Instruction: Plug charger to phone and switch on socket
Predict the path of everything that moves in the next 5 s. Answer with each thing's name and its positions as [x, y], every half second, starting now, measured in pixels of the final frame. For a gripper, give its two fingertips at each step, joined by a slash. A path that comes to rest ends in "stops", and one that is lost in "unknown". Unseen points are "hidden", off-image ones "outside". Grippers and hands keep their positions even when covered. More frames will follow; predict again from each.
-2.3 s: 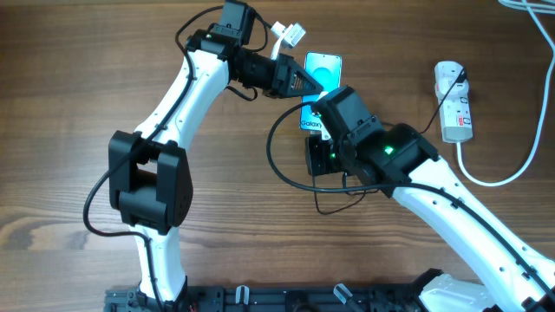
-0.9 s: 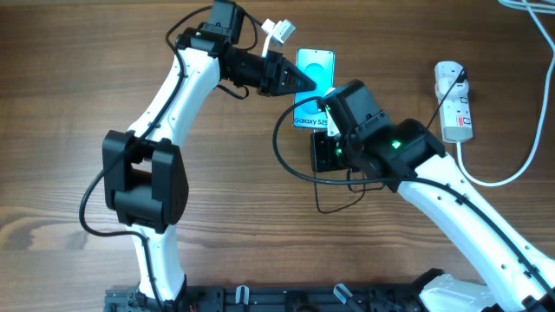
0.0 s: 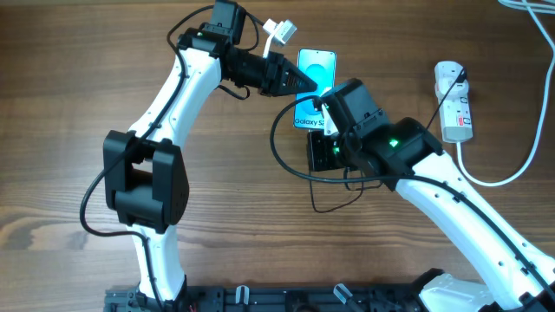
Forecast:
robot's right gripper: [311, 151]/[311, 151] [310, 151]/[311, 151] [311, 151]/[311, 150] [314, 151]/[314, 151] [314, 151]/[314, 151] [313, 149]/[313, 149] [313, 147]/[314, 147] [313, 145]/[314, 144] [313, 144]/[313, 144] [313, 144]/[314, 144] [315, 133]/[331, 132]

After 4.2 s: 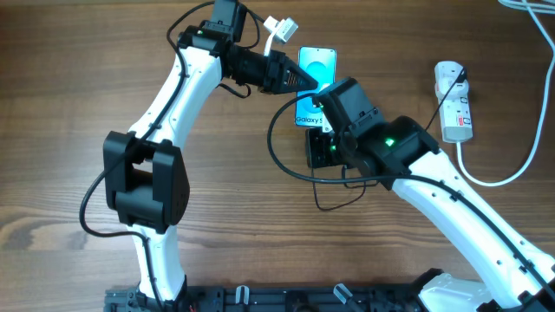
blue-screen smartphone: [316, 87] [313, 87] [311, 87] [305, 95] [297, 108] [289, 121] [287, 127] [285, 128] [282, 131] [280, 134] [280, 135]
robot's left gripper: [316, 86]/[316, 86] [317, 89]/[317, 89] [310, 88]/[310, 88] [311, 79]/[311, 79] [302, 93]/[302, 93] [290, 119]/[290, 119] [288, 127]/[289, 126] [283, 128]/[289, 127] [279, 129]/[283, 129] [274, 131]/[284, 129] [262, 131]/[291, 127]
robot's right gripper: [313, 144]/[313, 144] [313, 130]/[320, 129] [315, 138]/[350, 135] [367, 145]/[410, 148] [361, 146]/[405, 149] [355, 148]/[398, 151] [354, 150]/[399, 152] [354, 150]/[399, 153] [354, 151]/[399, 153] [354, 152]/[400, 155] [354, 156]/[403, 159]

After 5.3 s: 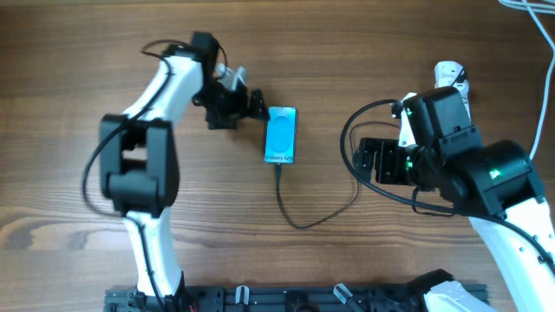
robot's left gripper: [239, 126]/[270, 118] [184, 82]/[228, 70] stops
robot's right gripper: [357, 159]/[406, 162] [462, 87]/[509, 116] [525, 89]/[552, 128] [488, 95]/[512, 129] [475, 98]/[499, 130] [470, 102]/[493, 133] [467, 100]/[489, 131] [463, 100]/[488, 130] [472, 96]/[500, 130] [477, 101]/[518, 137] [436, 170]/[474, 200]

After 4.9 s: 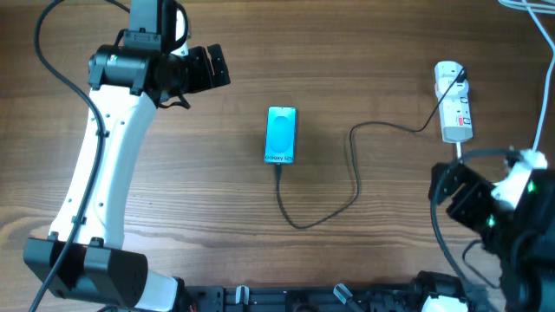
robot's left gripper: [182, 82]/[226, 70] [182, 83]/[226, 70] [182, 82]/[226, 70] [182, 83]/[226, 70] [182, 83]/[226, 70] [182, 83]/[226, 70] [182, 83]/[226, 70] [173, 101]/[219, 89] [172, 116]/[216, 106] [161, 138]/[204, 131] [164, 154]/[209, 160]
robot's right gripper: [436, 168]/[477, 195] [442, 164]/[479, 195] [403, 165]/[454, 155] [393, 162]/[443, 151] [396, 161]/[444, 157] stops

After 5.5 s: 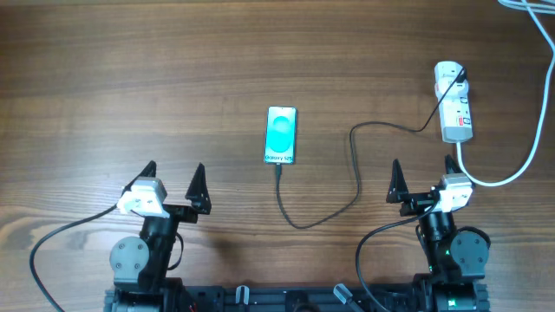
robot's left gripper: [154, 162]/[200, 164] [149, 166]/[193, 164] [136, 168]/[183, 164] stops

